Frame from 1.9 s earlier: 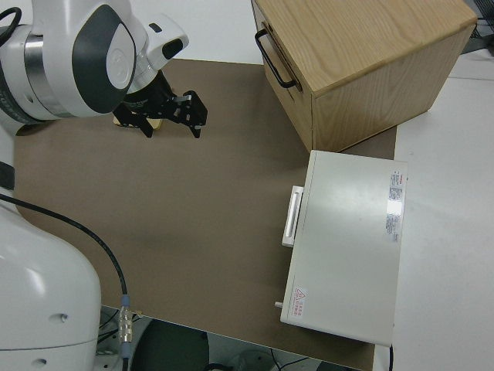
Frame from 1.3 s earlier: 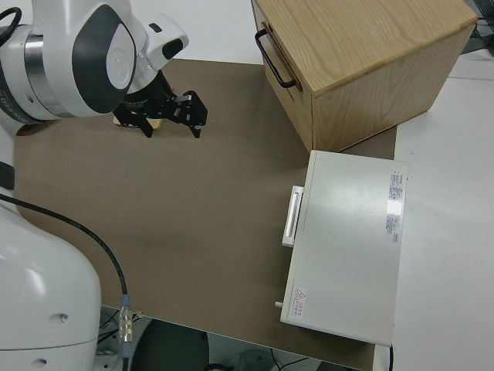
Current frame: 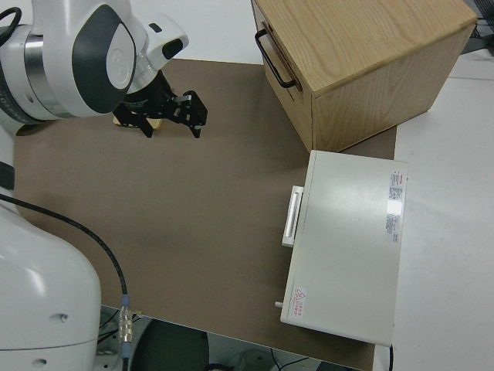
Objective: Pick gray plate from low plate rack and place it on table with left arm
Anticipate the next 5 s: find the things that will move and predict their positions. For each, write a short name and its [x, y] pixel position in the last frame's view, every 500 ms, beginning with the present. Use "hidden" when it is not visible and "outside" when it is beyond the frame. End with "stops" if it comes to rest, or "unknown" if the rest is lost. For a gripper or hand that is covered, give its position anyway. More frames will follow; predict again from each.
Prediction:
gray plate: hidden [2, 183] [5, 188] [10, 194] [14, 197] [17, 199] stops

